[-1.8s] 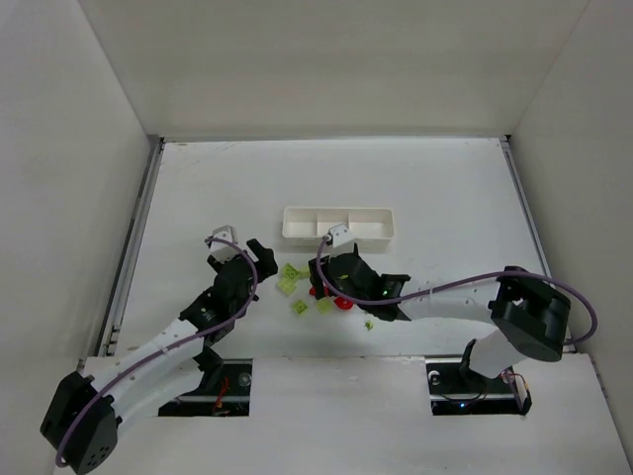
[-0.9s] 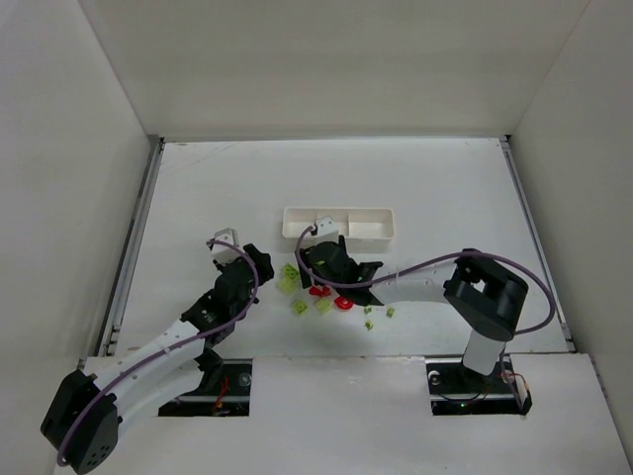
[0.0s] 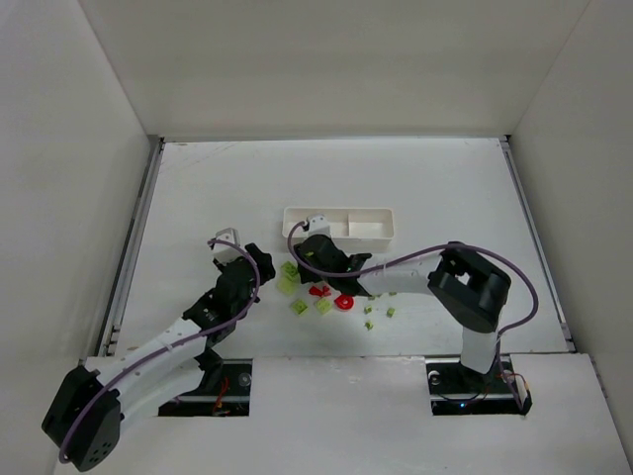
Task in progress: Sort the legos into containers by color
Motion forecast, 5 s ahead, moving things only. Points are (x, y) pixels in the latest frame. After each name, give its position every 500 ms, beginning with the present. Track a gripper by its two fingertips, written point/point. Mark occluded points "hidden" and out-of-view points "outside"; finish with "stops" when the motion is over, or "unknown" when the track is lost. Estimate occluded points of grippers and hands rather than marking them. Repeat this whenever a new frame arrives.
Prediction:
lime green rectangular lego brick: (290, 270) (294, 270) (296, 270) hidden hidden hidden hidden hidden hidden (374, 224) (374, 224)
robot's left gripper: (250, 260)/(268, 254) (256, 265)/(276, 260) (270, 266)/(291, 263) (279, 268)/(302, 267) (286, 267)/(308, 267) (293, 264)/(304, 264) (315, 212)/(328, 211) (362, 215)/(374, 216) (364, 215)/(383, 217) (333, 212)/(347, 212) (261, 257)/(276, 254)
robot's right gripper: (301, 268)/(316, 262) (307, 259)/(322, 254) (349, 218)/(365, 217) (368, 215)/(385, 215) (368, 221)/(392, 220) (373, 223)/(397, 223) (400, 221)/(413, 224) (412, 220)/(424, 225) (410, 221)/(426, 227) (374, 244)/(385, 244) (319, 269)/(338, 267)

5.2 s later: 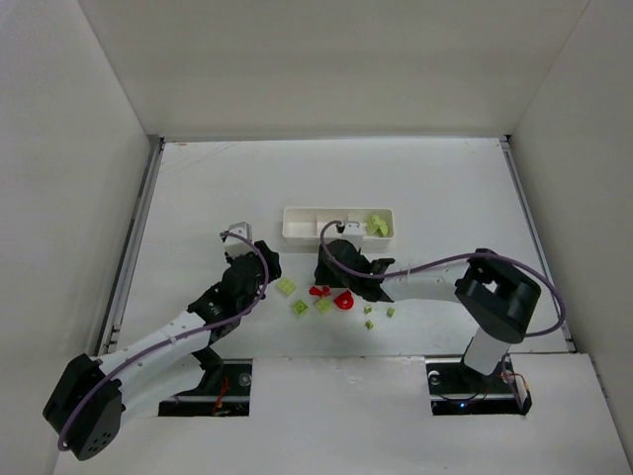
robot's left gripper: (261, 256)/(275, 253) (261, 256)/(276, 253) (259, 255)/(274, 253) (246, 252)/(261, 247) (251, 257)/(265, 253) (268, 266)/(282, 264) (293, 286)/(309, 289) (309, 285)/(323, 289) (309, 287)/(325, 292) (307, 274)/(319, 277) (286, 234)/(298, 233)
robot's right gripper: (316, 273)/(335, 273) (313, 272)/(329, 273) (307, 274)/(322, 273) (312, 275)/(323, 274) (300, 223)/(311, 223) (297, 216)/(312, 215) (316, 220)/(330, 220) (337, 238)/(351, 239) (338, 240)/(352, 241) (346, 249)/(359, 249) (328, 294)/(341, 290)

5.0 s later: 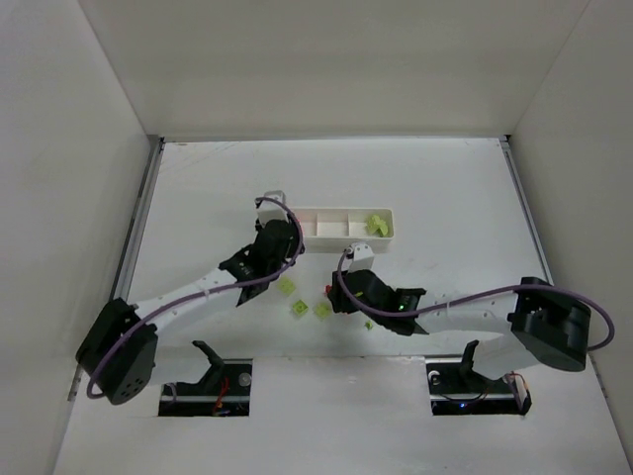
red sloped lego piece: (329, 291) hidden hidden hidden hidden hidden hidden (305, 227) stops
robot's left gripper: (286, 234)/(298, 232) (294, 221)/(305, 219) (289, 220)/(307, 218) (269, 242)/(285, 240) (274, 285)/(290, 284) (280, 307)/(301, 309) (288, 306)/(309, 308) (295, 303)/(310, 305) (334, 238)/(351, 239) (359, 226)/(374, 228) (356, 221)/(376, 224)
robot's right gripper: (328, 294)/(341, 290) (322, 296)/(335, 291) (318, 291)/(330, 287) (322, 283)/(324, 282) (311, 237)/(313, 237) (304, 223)/(307, 223) (305, 226)/(319, 225) (333, 242)/(349, 240) (396, 252)/(400, 253) (399, 263)/(410, 268) (393, 282)/(406, 286)

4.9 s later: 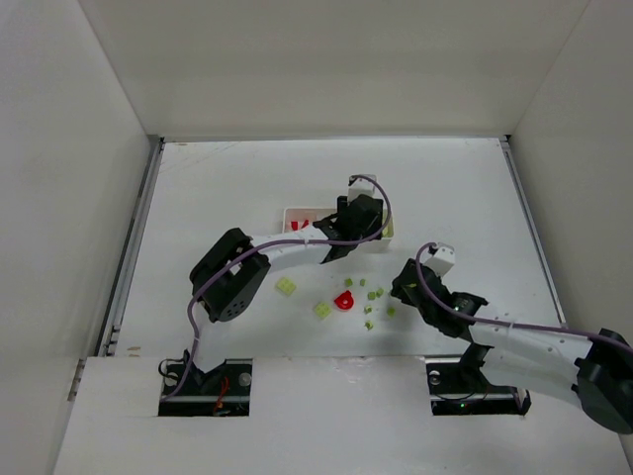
tiny lime green lego: (348, 282) (348, 282) hidden hidden hidden hidden hidden hidden hidden hidden (336, 226)
robot's left gripper: (356, 222)/(376, 224) (343, 232)/(360, 235) (335, 277)/(351, 283) (338, 281)/(356, 287) (344, 279)/(355, 284) (328, 267)/(335, 268) (296, 245)/(304, 245) (307, 249)/(315, 250) (326, 223)/(334, 223) (323, 220)/(340, 221) (313, 224)/(330, 224)
robot's right gripper: (394, 281)/(407, 285) (388, 287)/(400, 290) (389, 290)/(395, 291) (393, 276)/(397, 277) (393, 268)/(396, 269) (377, 248)/(381, 249) (334, 225)/(337, 225) (332, 221)/(345, 221) (373, 250)/(378, 250) (366, 284)/(374, 284) (356, 279)/(364, 279)

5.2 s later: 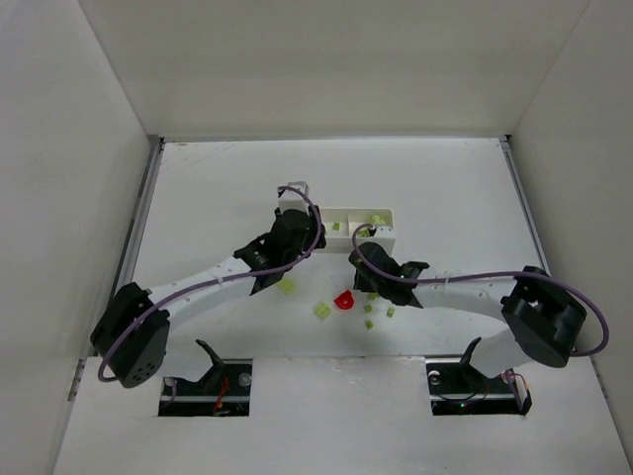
robot's left gripper: (306, 227)/(323, 227) (300, 239)/(317, 239) (310, 252)/(326, 254) (323, 296)/(338, 301) (349, 318)/(365, 325) (368, 326)/(383, 335) (366, 320)/(382, 329) (371, 320)/(376, 323) (352, 249)/(358, 250) (332, 209)/(339, 209) (325, 212)/(335, 211)
robot's right gripper: (356, 277)/(364, 277) (359, 279)/(364, 279) (360, 249)/(362, 249) (338, 220)/(340, 220) (333, 214)/(343, 215) (359, 225)/(370, 226) (376, 236)/(386, 238) (394, 249)/(400, 250) (397, 277)/(408, 280) (393, 301)/(406, 304) (387, 304)/(400, 307)

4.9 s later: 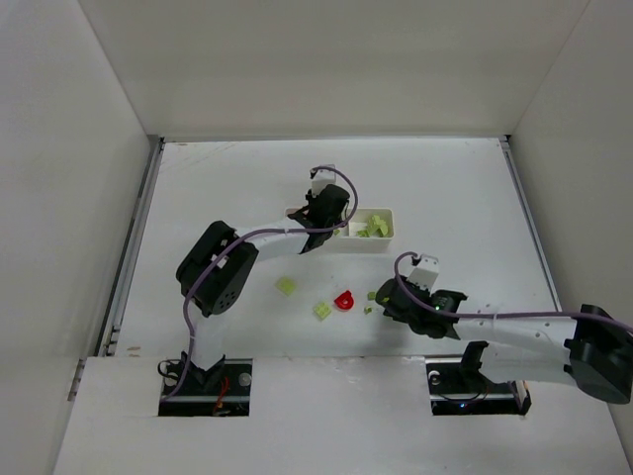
red rounded lego piece: (344, 300) (344, 300) (344, 300) (344, 300) (344, 300) hidden hidden hidden (326, 245) (310, 219) hidden
robot's left gripper: (325, 212)/(334, 211) (329, 206)/(343, 206) (313, 252)/(332, 255) (315, 279)/(334, 283) (324, 287)/(343, 292) (331, 291)/(350, 298) (337, 294)/(356, 303) (345, 289)/(351, 291) (310, 228)/(316, 228) (302, 219)/(309, 218) (295, 215)/(308, 214)
robot's right gripper: (389, 303)/(401, 306) (384, 308)/(392, 310) (386, 304)/(390, 305) (357, 220)/(360, 221) (330, 219)/(333, 220) (332, 213)/(338, 214) (356, 213)/(371, 216) (380, 239)/(394, 243) (383, 253)/(395, 256) (335, 291)/(346, 288) (317, 318)/(334, 307)

